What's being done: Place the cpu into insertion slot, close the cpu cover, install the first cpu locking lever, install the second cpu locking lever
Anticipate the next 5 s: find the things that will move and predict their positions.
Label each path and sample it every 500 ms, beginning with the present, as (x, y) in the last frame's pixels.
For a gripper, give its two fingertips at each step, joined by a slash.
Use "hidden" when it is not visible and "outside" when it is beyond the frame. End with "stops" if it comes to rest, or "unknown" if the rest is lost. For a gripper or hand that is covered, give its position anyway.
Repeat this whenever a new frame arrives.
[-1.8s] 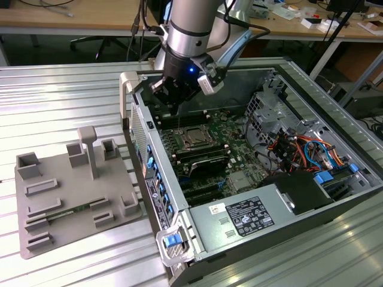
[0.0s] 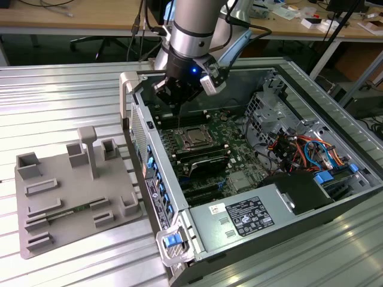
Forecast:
metal cpu locking lever: (179, 120) (179, 120) (179, 120) (179, 120) (179, 120) (179, 120) (180, 120) (180, 120) (184, 121) (189, 122) (189, 122)

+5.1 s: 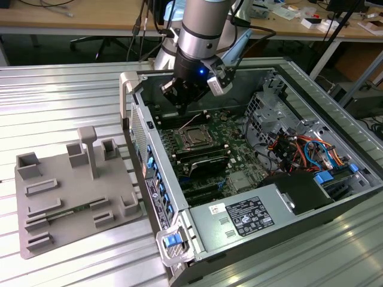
gripper: (182, 111)/(182, 111) (183, 111)/(183, 111) (184, 111)/(184, 111) (184, 112)/(184, 112) (184, 114)/(184, 114) (185, 115)/(185, 115) stops

